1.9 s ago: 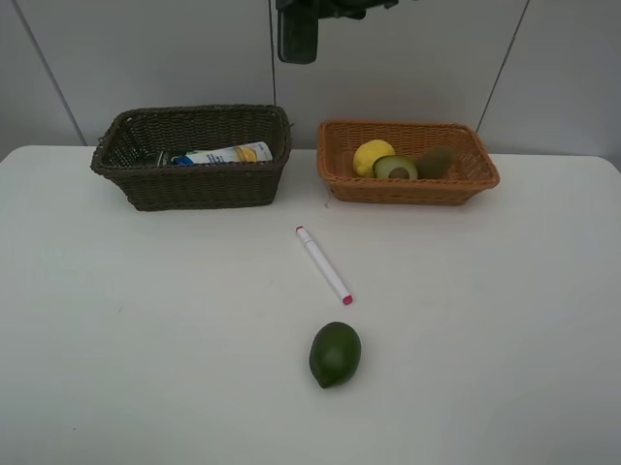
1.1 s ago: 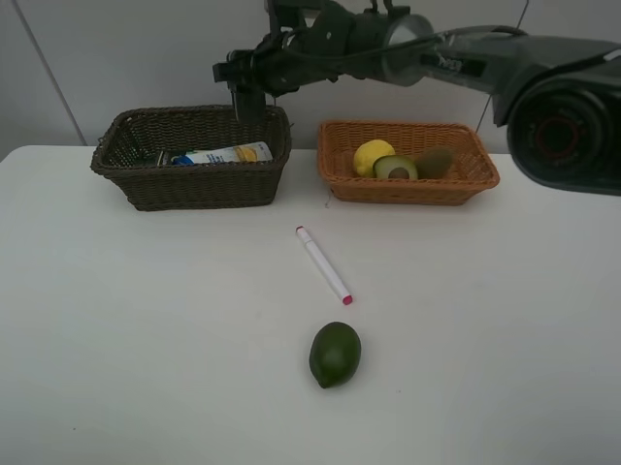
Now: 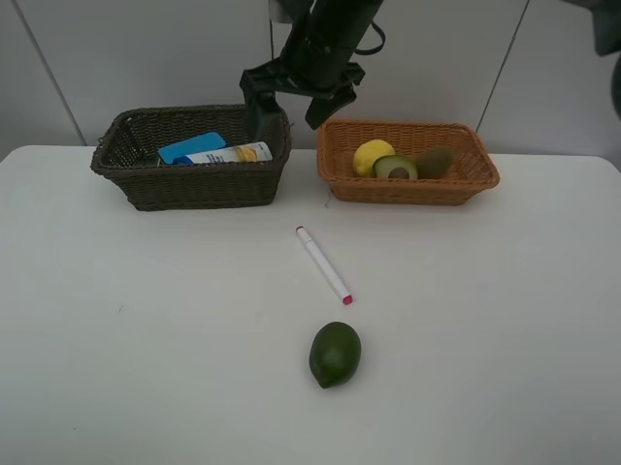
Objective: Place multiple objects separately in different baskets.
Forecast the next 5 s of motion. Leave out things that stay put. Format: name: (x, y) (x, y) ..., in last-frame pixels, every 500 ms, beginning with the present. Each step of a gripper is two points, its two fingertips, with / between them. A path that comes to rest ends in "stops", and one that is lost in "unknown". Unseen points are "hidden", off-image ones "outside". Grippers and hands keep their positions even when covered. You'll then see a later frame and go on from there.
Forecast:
white marker with pink ends: (324, 265) (324, 265) (324, 265) (324, 265) (318, 211) (308, 125) (297, 40) (279, 50) (270, 70) (269, 90) (266, 138)
black robot gripper: (256, 139)/(312, 129) (281, 220)/(341, 206) (292, 256)/(349, 238) (309, 279)/(348, 264) (314, 224)/(334, 218) (304, 144)/(323, 140) (291, 60)/(308, 59) (271, 80)/(287, 80) (265, 99)/(280, 100) (263, 118)/(278, 118) (249, 128)/(280, 128)

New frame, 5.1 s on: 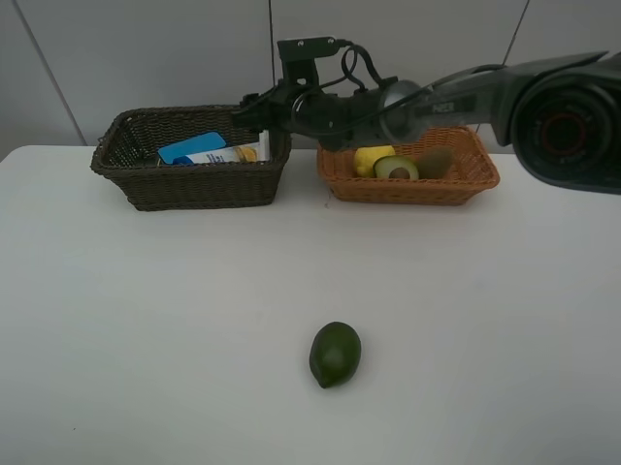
dark green lime: (335, 355) (335, 355) (335, 355) (335, 355) (335, 355) (335, 355) (335, 355) (335, 355) (338, 355) (346, 313) (389, 151)
black robot gripper: (246, 129)/(280, 130) (276, 152)/(326, 146) (306, 174)/(371, 162) (317, 225)/(395, 211) (303, 310)/(392, 301) (298, 344)/(385, 337) (295, 364)/(379, 357) (296, 369)/(375, 362) (310, 367)/(367, 362) (318, 329)/(376, 320) (365, 158)/(413, 156)

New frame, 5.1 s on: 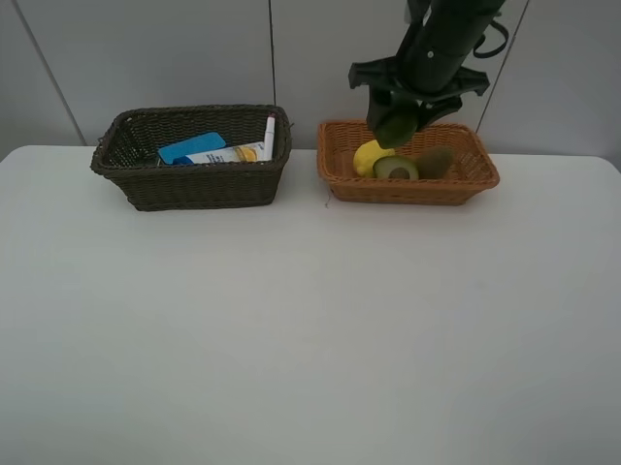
dark green lime: (396, 125) (434, 144) (446, 157) stops
brown kiwi: (435, 163) (430, 165) (419, 158) (411, 152) stops
black robot gripper: (373, 131)/(419, 130) (414, 148)/(454, 144) (433, 149)/(482, 142) (487, 123)/(554, 124) (550, 113)/(614, 119) outside outside outside outside outside outside

